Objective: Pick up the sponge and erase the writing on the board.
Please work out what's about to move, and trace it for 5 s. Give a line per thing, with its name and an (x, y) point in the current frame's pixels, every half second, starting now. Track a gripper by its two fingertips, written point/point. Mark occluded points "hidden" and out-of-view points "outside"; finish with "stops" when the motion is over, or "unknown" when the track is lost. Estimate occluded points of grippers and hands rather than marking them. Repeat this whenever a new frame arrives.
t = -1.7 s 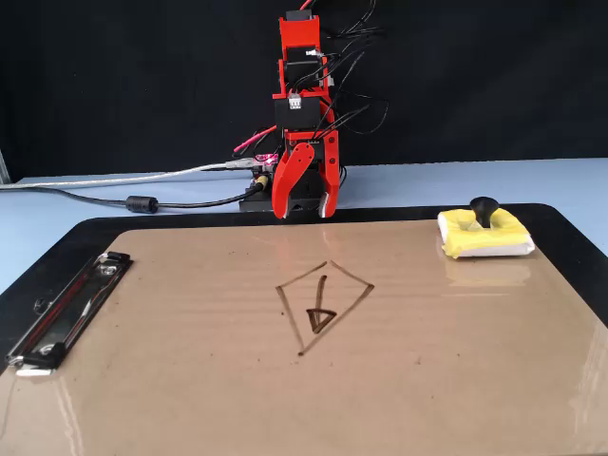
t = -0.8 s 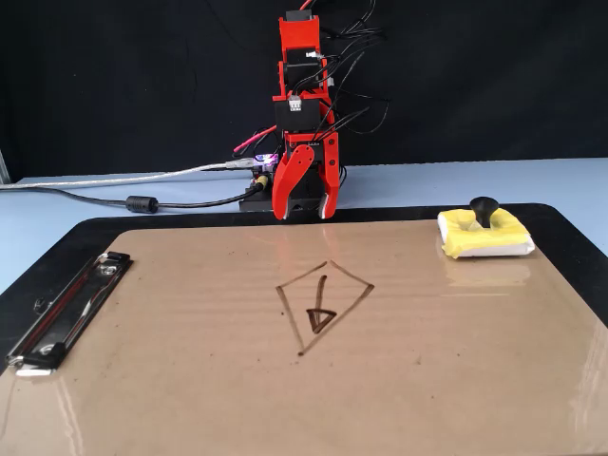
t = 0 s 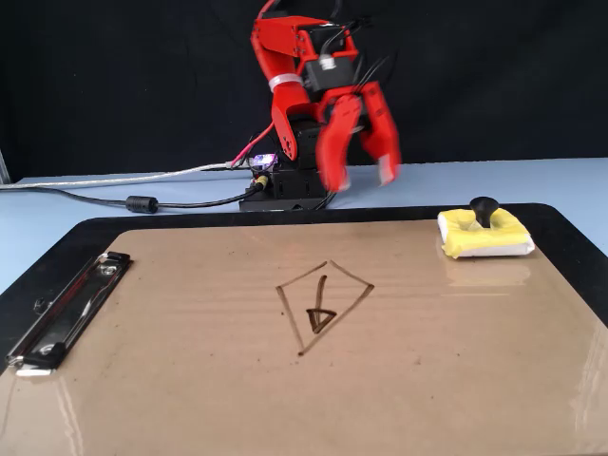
yellow sponge with black knob: (485, 232) (485, 232) (485, 232) (485, 232) (486, 232) (486, 231) (480, 230) (447, 232) (335, 240) (312, 236) (308, 243)
red robot gripper: (339, 189)/(386, 182) (418, 187)/(456, 169) (470, 191)/(501, 169) (482, 207)/(508, 190) (491, 223)/(513, 210) (490, 234)/(507, 223) (492, 231)/(502, 223) (456, 233)/(467, 226) (331, 243)/(347, 243) (305, 240)/(321, 241) (299, 246)/(317, 247)

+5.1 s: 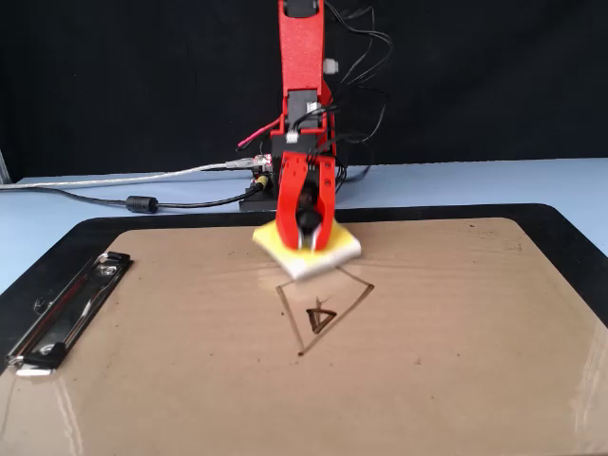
yellow sponge with black knob: (307, 245) (304, 255) (293, 268) (272, 285) (274, 256) (280, 254) (288, 272) (301, 303) (321, 274) (326, 239) (329, 262)
red robot gripper: (297, 248)/(315, 249) (295, 262)/(313, 264) (281, 278)/(300, 280) (255, 295)/(276, 297) (257, 264)/(276, 266) (267, 261)/(285, 264) (275, 278)/(294, 280) (290, 313)/(310, 314) (316, 284)/(335, 284) (321, 247)/(339, 246) (323, 270)/(341, 269)

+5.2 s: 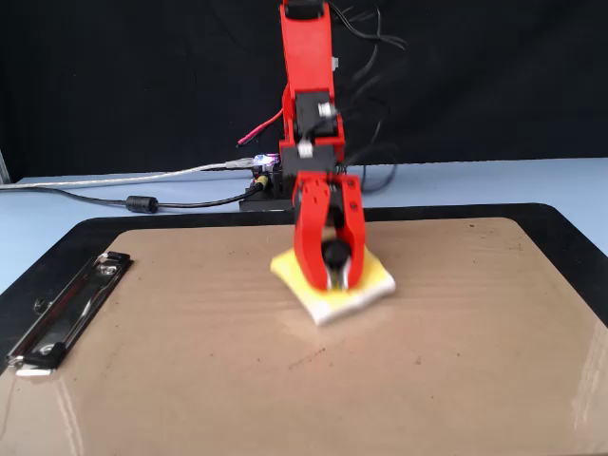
yellow sponge with black knob: (333, 280) (358, 279) (366, 280) (351, 241) (345, 236) (320, 271) (327, 308) (304, 342) (354, 260) (453, 223) (482, 223)
red robot gripper: (327, 289)/(346, 288) (360, 292)/(377, 290) (369, 289)/(388, 287) (354, 250)/(372, 247) (346, 244)/(363, 242) (313, 280)/(333, 280) (318, 314)/(340, 314) (290, 353)/(312, 354) (351, 270)/(369, 267) (466, 235)/(480, 224) (502, 234)/(515, 222)

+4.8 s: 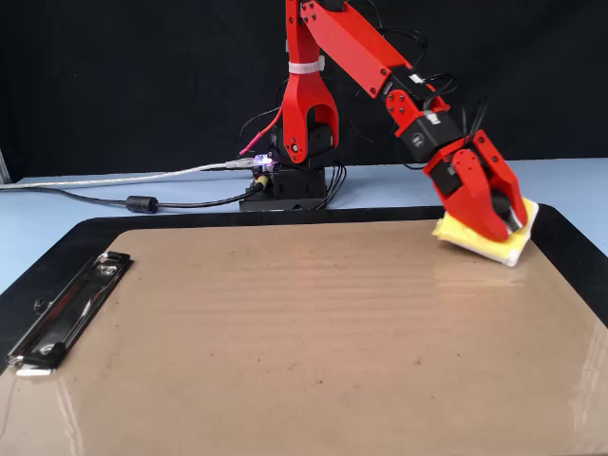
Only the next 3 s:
yellow sponge with black knob: (487, 226) (474, 219) (469, 221) stops
red robot gripper: (506, 237)/(520, 226) (495, 228)/(508, 216) (486, 231)/(519, 209) (405, 202)/(450, 190) (305, 165)/(361, 168) (294, 184)/(344, 186) (284, 202)/(327, 203)

